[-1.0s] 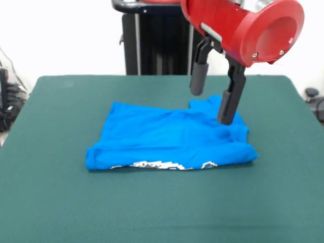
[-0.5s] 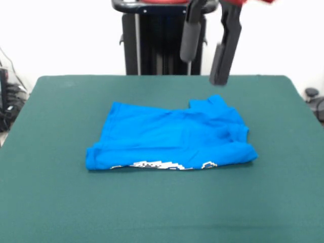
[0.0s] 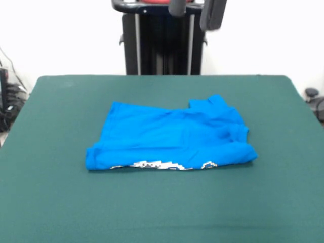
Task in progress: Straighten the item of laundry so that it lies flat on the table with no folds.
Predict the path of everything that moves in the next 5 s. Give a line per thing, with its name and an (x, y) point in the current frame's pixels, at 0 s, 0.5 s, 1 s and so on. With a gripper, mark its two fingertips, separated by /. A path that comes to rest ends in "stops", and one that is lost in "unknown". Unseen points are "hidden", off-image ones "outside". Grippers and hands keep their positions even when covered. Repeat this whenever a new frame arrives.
gripper: (205, 28)/(180, 15) (205, 11)/(179, 3) (209, 41)/(183, 30) (208, 54)/(183, 41) (208, 63)/(184, 49) (207, 70)/(183, 55) (204, 102)/(183, 84) (202, 124)/(182, 104) (201, 136)/(184, 115) (202, 139)/(185, 118) (205, 142)/(189, 121)

